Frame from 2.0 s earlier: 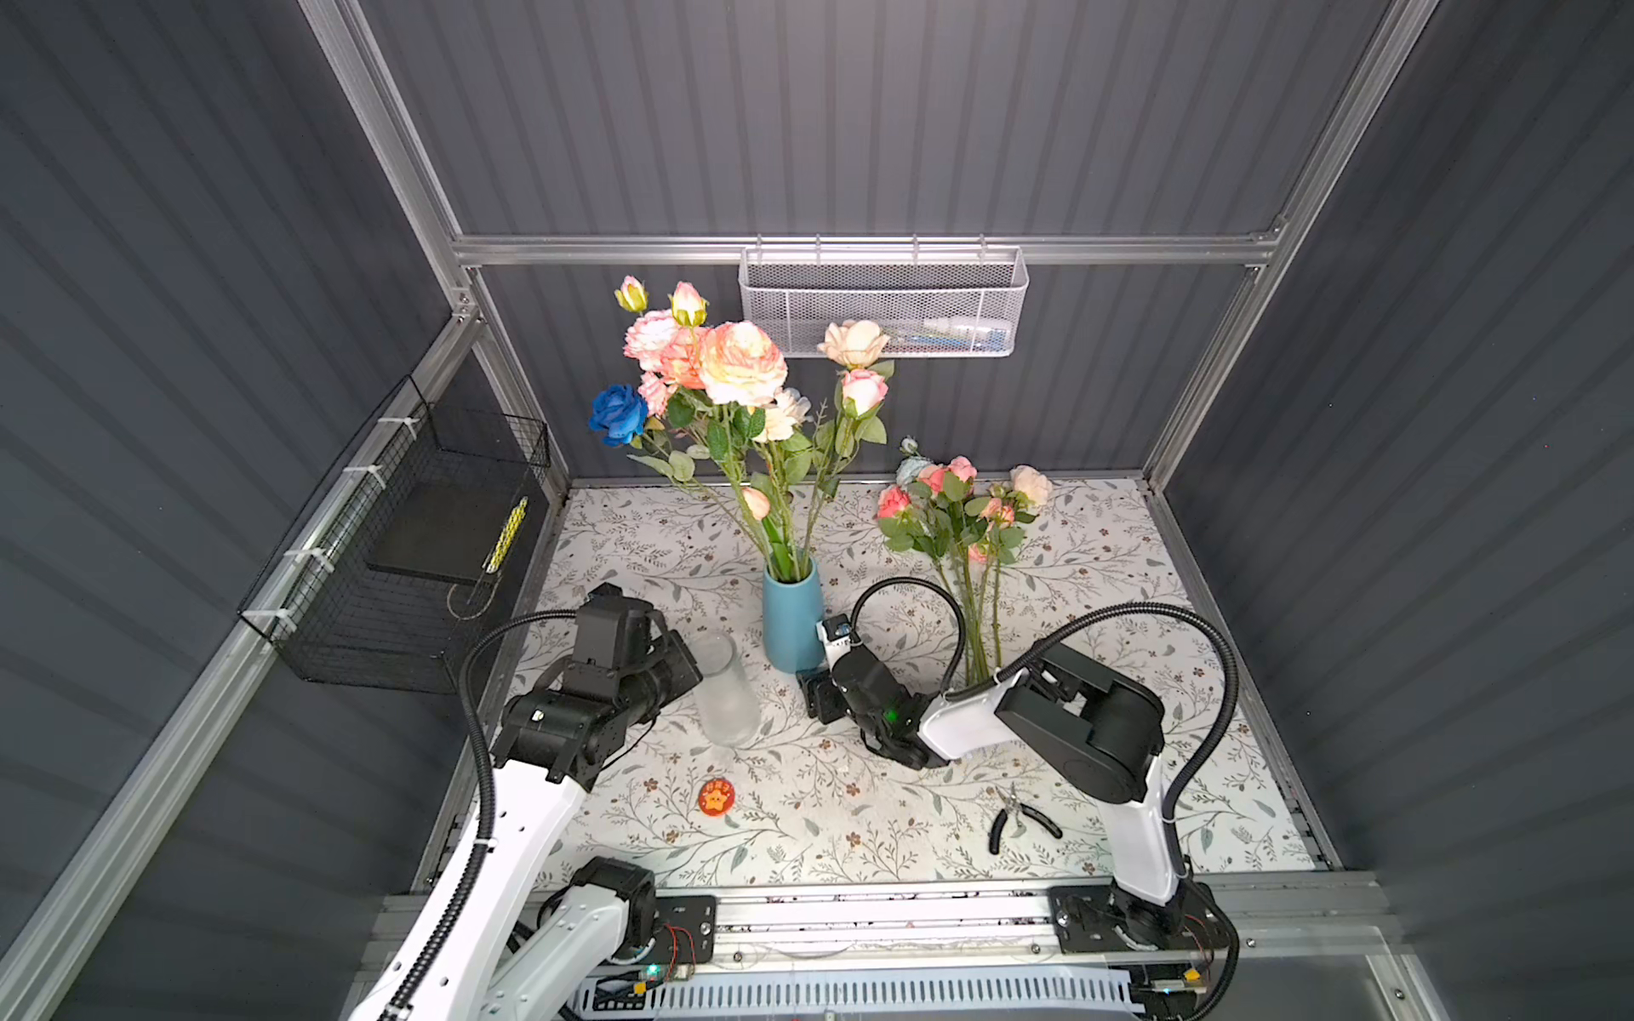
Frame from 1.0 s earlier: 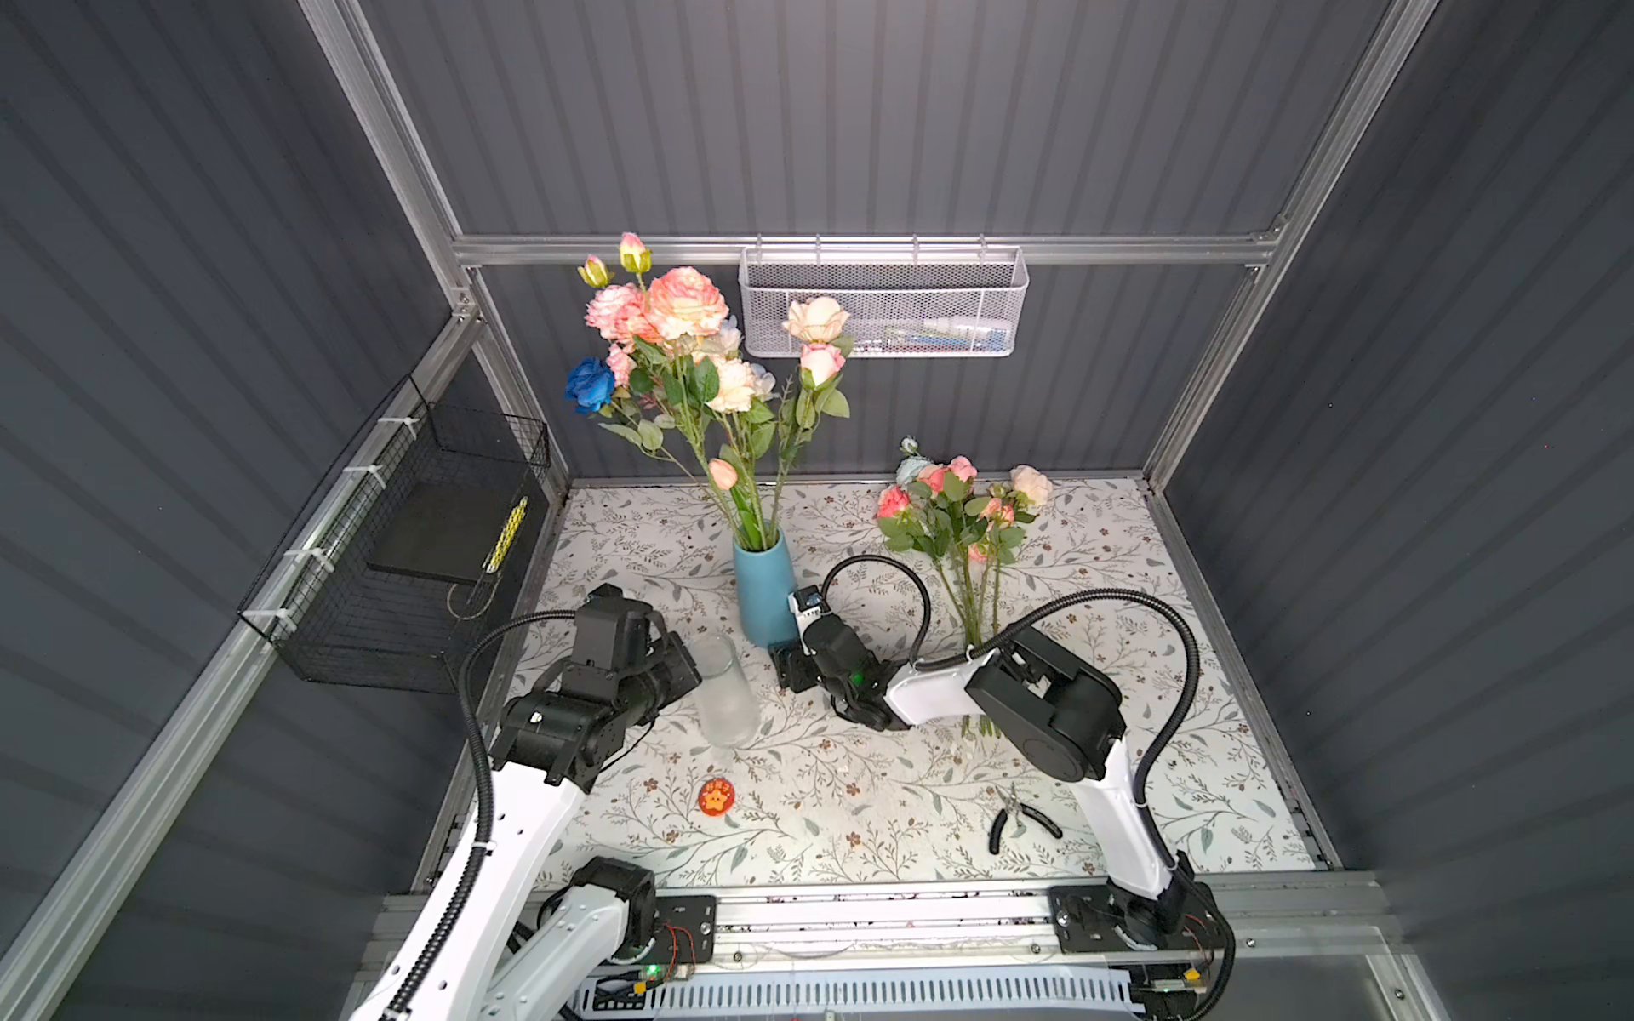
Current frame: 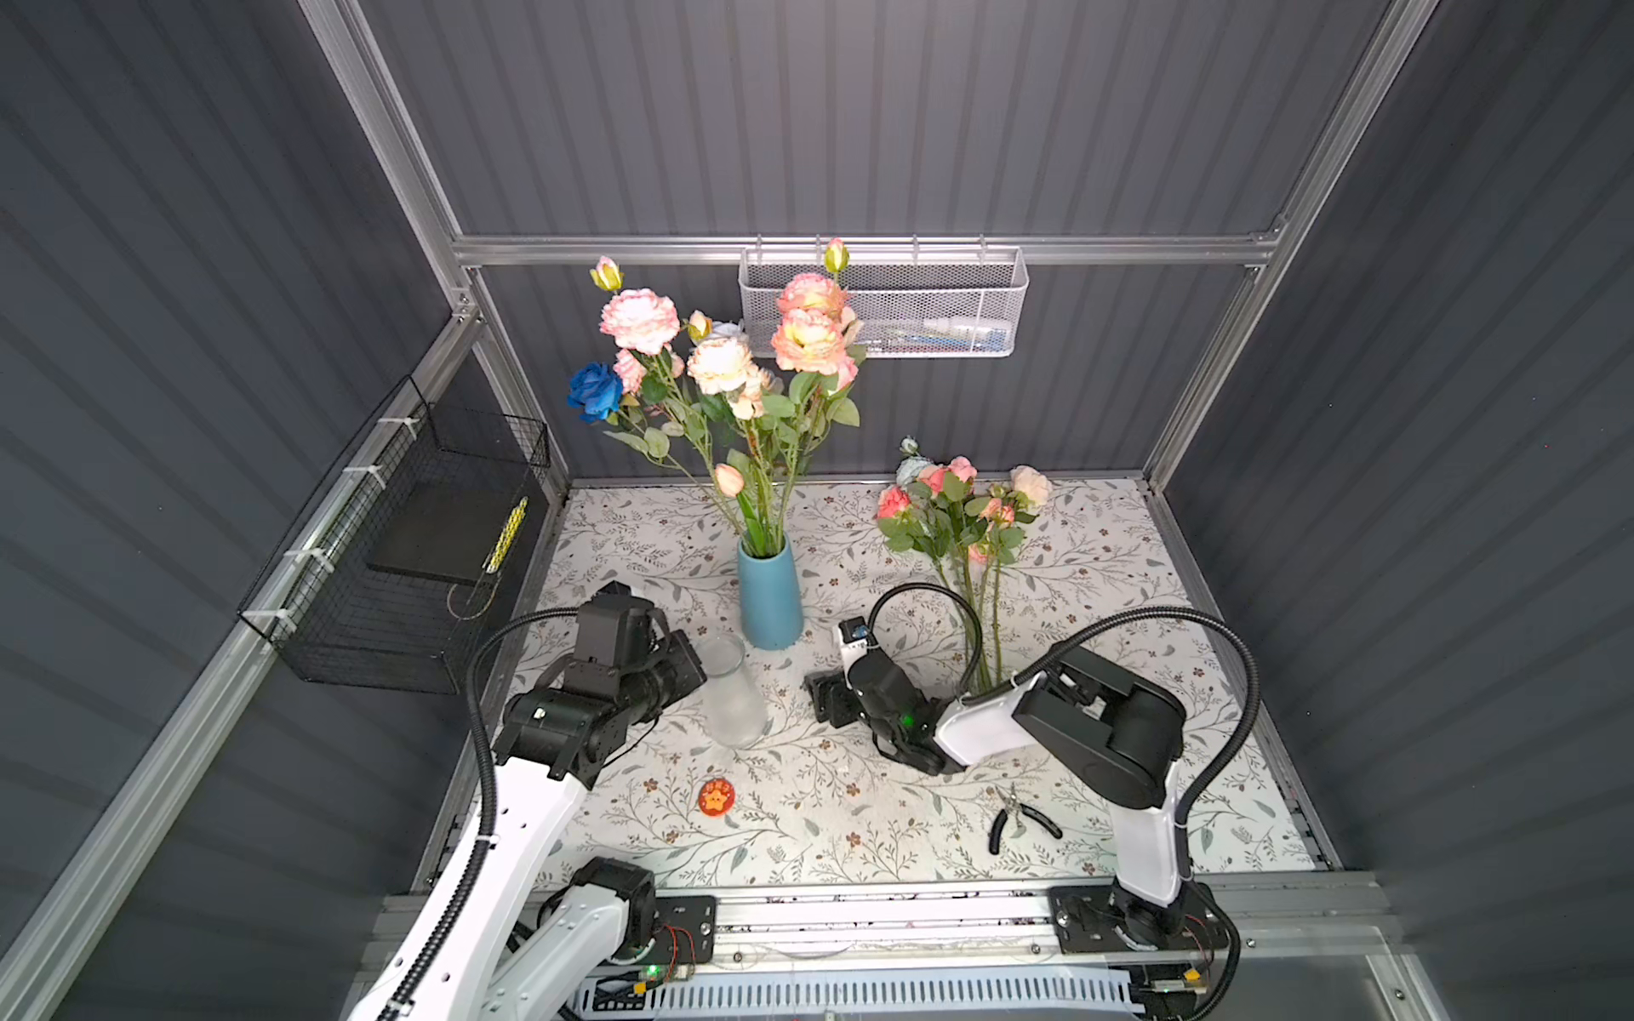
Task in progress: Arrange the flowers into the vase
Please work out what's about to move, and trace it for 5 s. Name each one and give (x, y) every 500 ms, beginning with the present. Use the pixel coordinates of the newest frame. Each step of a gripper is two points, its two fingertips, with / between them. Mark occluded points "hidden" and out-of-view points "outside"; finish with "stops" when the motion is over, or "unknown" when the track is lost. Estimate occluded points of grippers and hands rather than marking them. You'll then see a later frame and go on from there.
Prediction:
clear glass vase: (733, 692) (801, 700) (876, 712) stops
peach multi-bloom flower stem: (985, 592) (985, 592) (985, 592) (985, 592) (985, 592) (985, 592) (985, 592) (1019, 578) (1066, 550) (971, 516) (876, 483)
robot's left gripper: (693, 660)/(696, 658) (766, 661)/(770, 660) (854, 668)/(858, 668) (824, 658)/(887, 656) (762, 640)/(827, 646) (750, 660)/(816, 665) (746, 662)/(813, 666) (741, 662)/(809, 665) (737, 660)/(805, 662) (735, 662)/(802, 664) (730, 671)/(797, 674)
robot's right gripper: (806, 682)/(846, 667) (897, 693)/(942, 687) (972, 673)/(1021, 678) (987, 627)/(1030, 639) (1000, 595)/(1027, 606) (979, 582)/(1005, 591) (982, 585)/(988, 586) (1022, 580)/(1024, 580) (1088, 553)/(1090, 554) (949, 499)/(951, 498) (845, 488)/(848, 486)

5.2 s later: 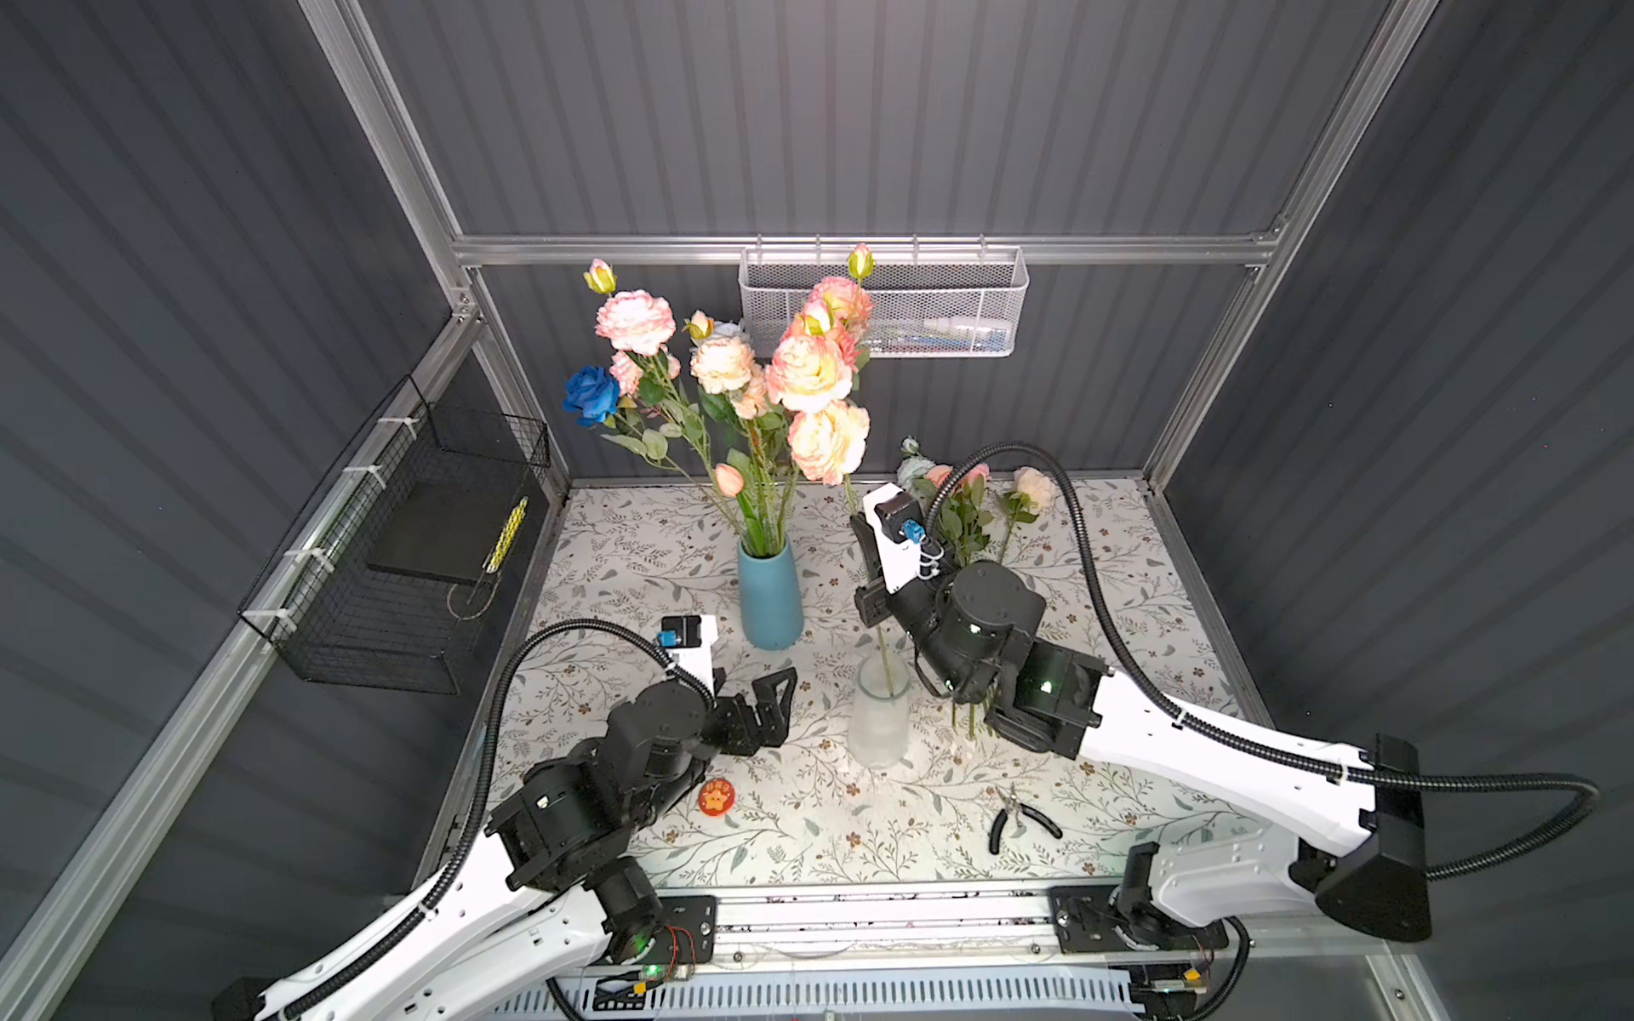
peach multi-bloom flower stem: (837, 470) (849, 543) (853, 580) stops
cream rose: (1009, 585) (1009, 585) (1009, 585) (1009, 585) (1009, 585) (1015, 583) (1025, 592) (1041, 596) (1032, 533) (952, 490) (863, 490)
robot's right gripper: (853, 518)/(855, 517) (865, 580)/(897, 563) (973, 596)/(1009, 597) (987, 591)/(1013, 600) (990, 569)/(1014, 577) (1002, 578)/(1014, 582) (1008, 589)/(1010, 589) (1026, 606)/(1028, 607) (1007, 571)/(1009, 571) (883, 528)/(885, 527) (855, 570)/(857, 569)

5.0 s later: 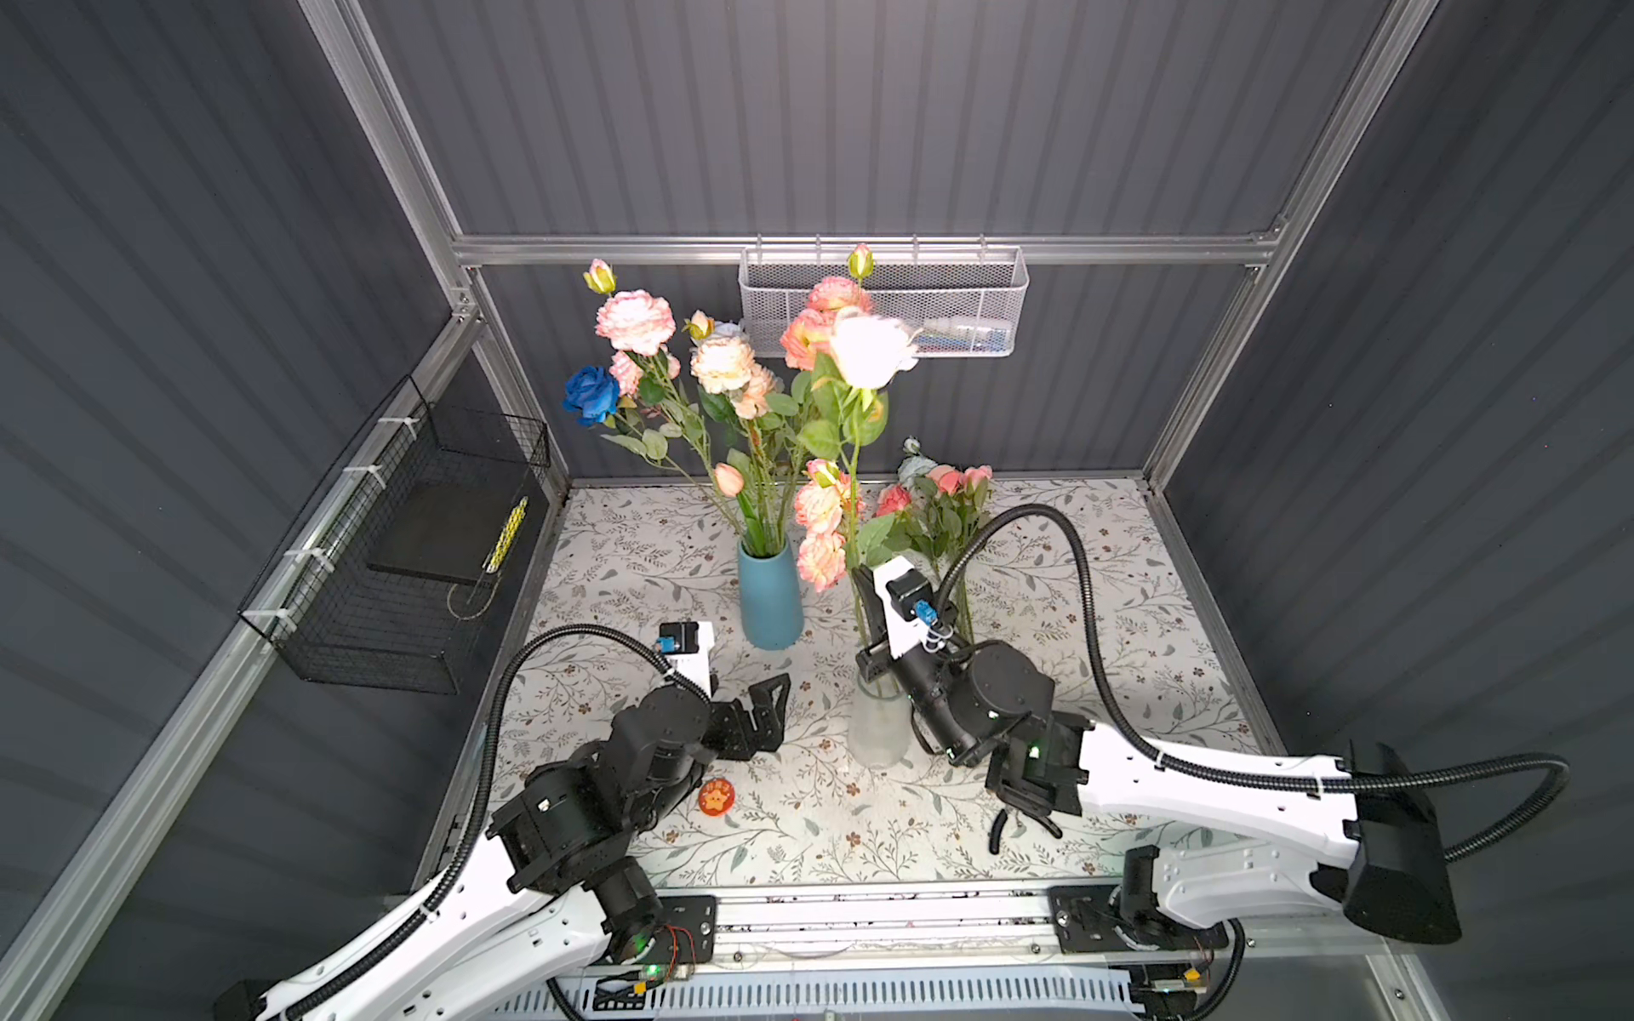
cream rose: (863, 490) (862, 579) (845, 592) stops
light pink rose: (952, 587) (952, 587) (952, 587) (952, 587) (952, 587) (952, 587) (956, 568) (972, 518) (1016, 467) (962, 483) (920, 513)
large coral rose: (937, 595) (937, 595) (937, 595) (937, 595) (937, 595) (937, 595) (931, 590) (916, 585) (901, 597) stops
robot's right gripper: (855, 570)/(857, 569) (876, 630)/(905, 614) (979, 613)/(1021, 612) (963, 624)/(987, 631) (934, 619)/(953, 625) (941, 620)/(957, 625) (946, 616)/(948, 616) (960, 574)/(962, 575) (965, 571)/(967, 570) (890, 554)/(892, 553) (890, 606)/(902, 601)

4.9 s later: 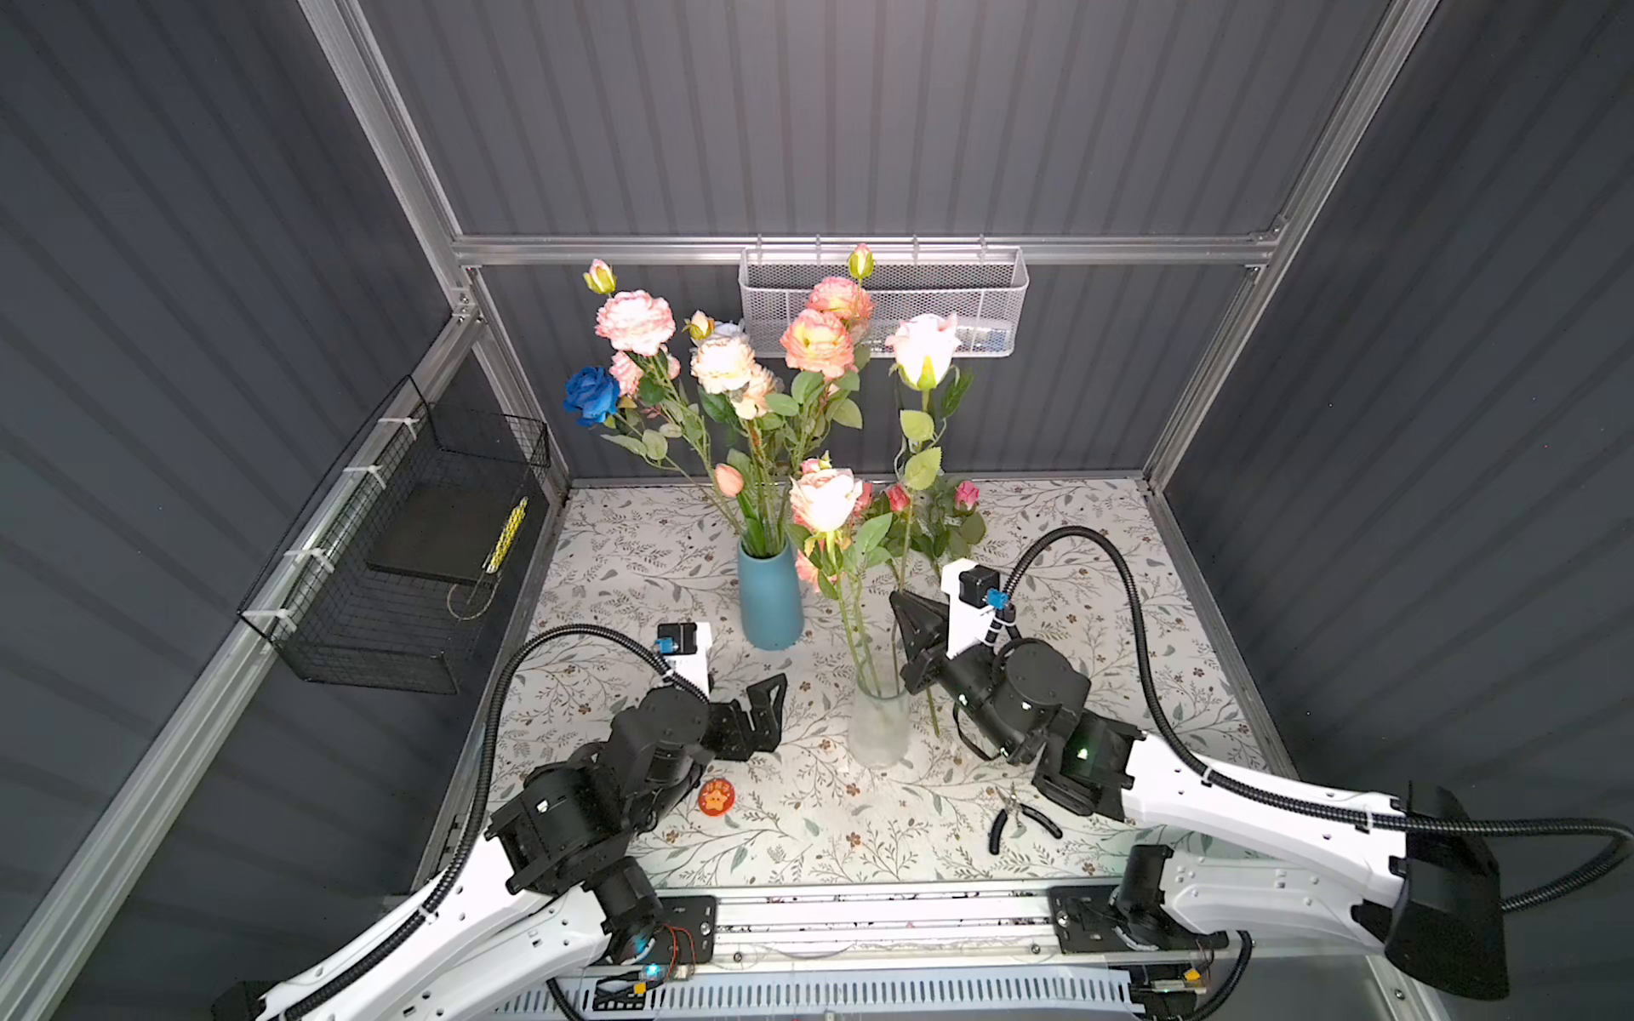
light pink rose: (919, 495) (922, 582) stops
large coral rose: (901, 597) (901, 597) (901, 597) (901, 597) (901, 597) (912, 602) (955, 599) (1004, 549) (923, 516) (812, 543) (807, 546)
robot's left gripper: (716, 678)/(785, 680) (720, 678)/(789, 680) (725, 676)/(794, 678) (727, 676)/(795, 679) (721, 677)/(789, 680) (721, 678)/(789, 680) (723, 674)/(790, 677) (739, 648)/(801, 666) (803, 617)/(845, 651) (819, 627)/(838, 647) (839, 613)/(841, 615)
robot's right gripper: (891, 595)/(896, 592) (912, 644)/(945, 629) (960, 661)/(993, 662) (914, 619)/(944, 623) (900, 605)/(924, 608) (915, 613)/(917, 613) (955, 614)/(956, 614) (1028, 606)/(1029, 606) (921, 610)/(922, 609) (838, 665)/(839, 664) (842, 675)/(854, 652)

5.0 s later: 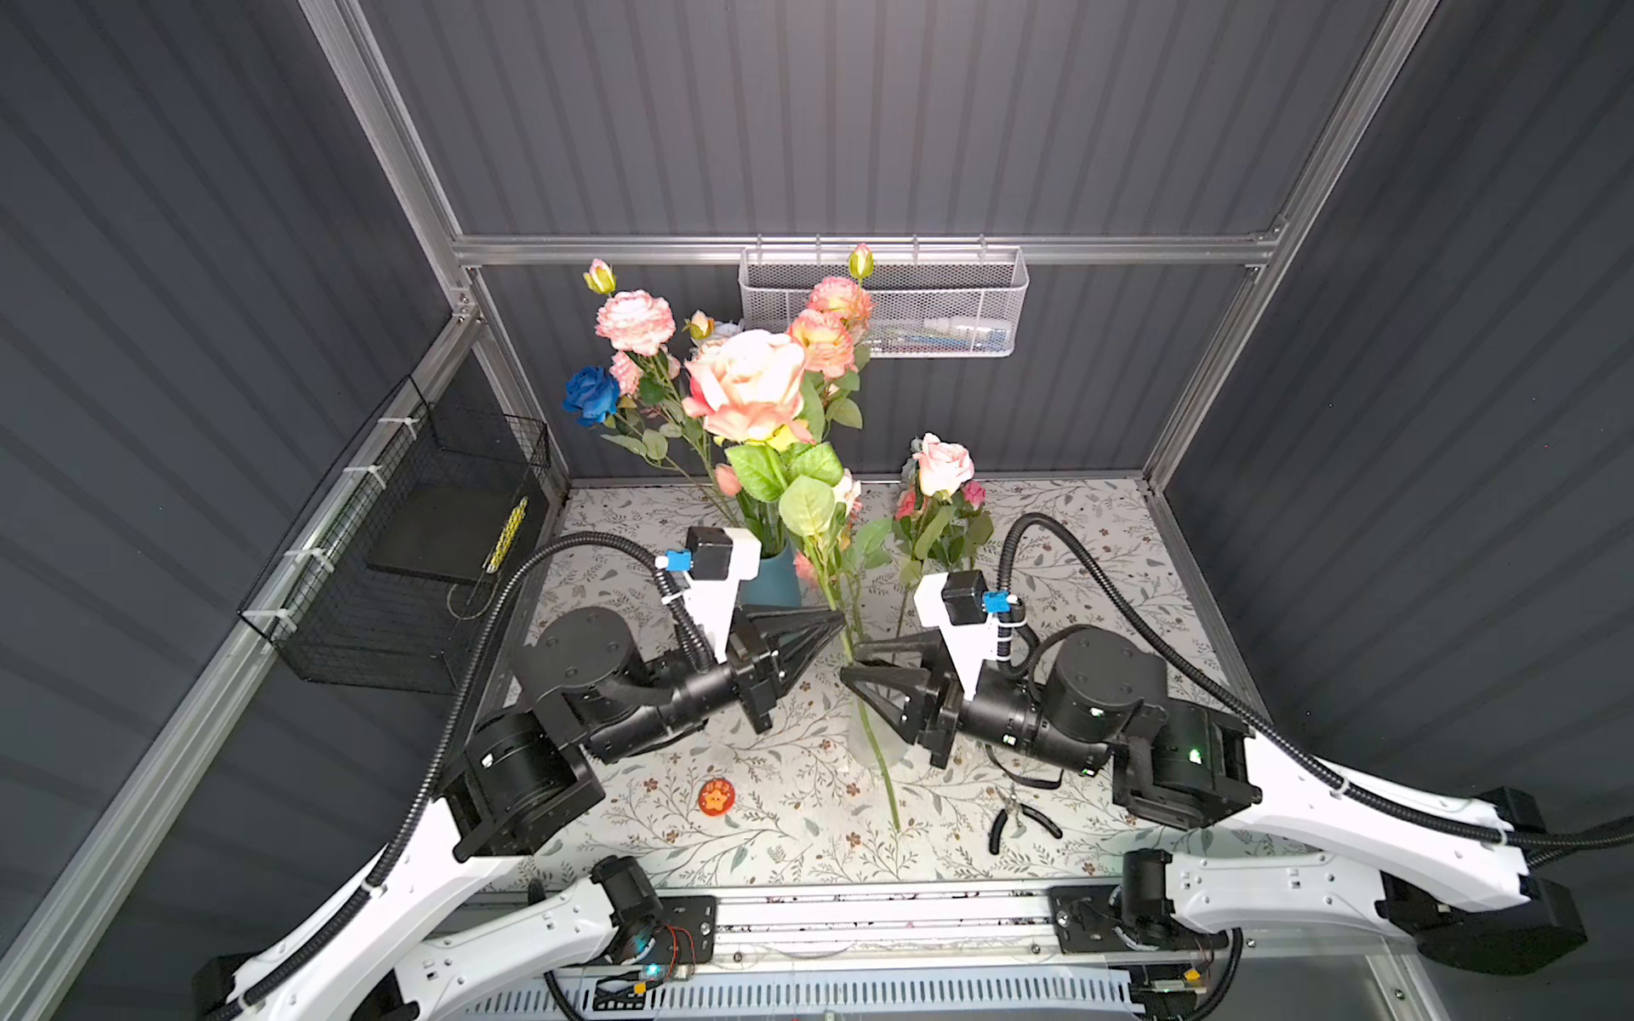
large coral rose: (807, 546) (816, 479) (865, 478) (887, 540) (874, 588) stops
hot pink rose: (970, 602) (970, 602) (970, 602) (970, 602) (970, 602) (970, 602) (970, 602) (970, 602) (979, 612) (1009, 625) (1035, 613)
robot's left gripper: (839, 613)/(841, 615) (845, 547)/(848, 550) (867, 522)/(869, 524) (867, 567)/(883, 578) (811, 548)/(879, 588) (707, 596)/(767, 624) (704, 678)/(764, 682) stops
robot's right gripper: (842, 675)/(854, 652) (976, 650)/(993, 615) (994, 651)/(1013, 620) (995, 648)/(1018, 619) (981, 649)/(1016, 625) (979, 640)/(1013, 642) (972, 603)/(988, 608) (967, 567)/(984, 573) (973, 576)/(979, 578) (1011, 598)/(1011, 598) (1046, 605)/(1047, 606)

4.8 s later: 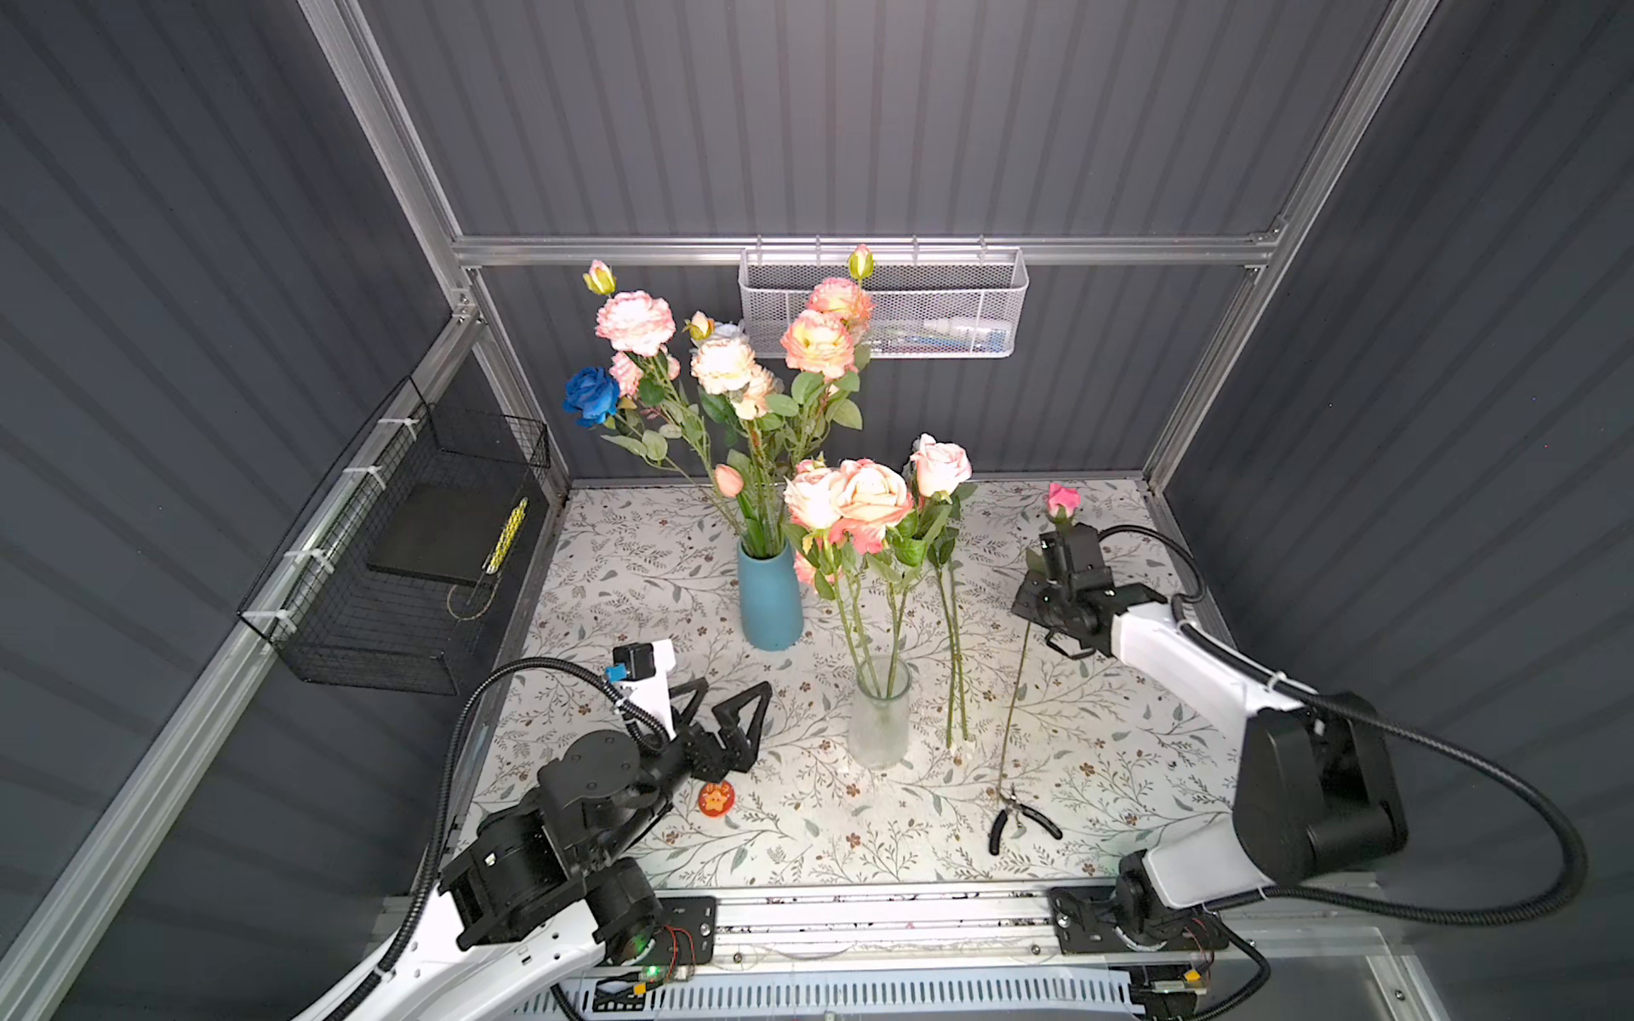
hot pink rose: (1034, 625) (1037, 595) (1013, 534) (976, 497) (946, 520) (934, 578) (952, 599) stops
robot's right gripper: (1035, 599)/(1036, 599) (1044, 596)/(1045, 596) (993, 546)/(994, 545) (957, 503)/(958, 503) (911, 541)/(912, 540) (898, 610)/(910, 603) (907, 651)/(939, 632) (935, 688)/(969, 668) (955, 686)/(983, 686) (960, 600)/(975, 605) (945, 578)/(964, 583)

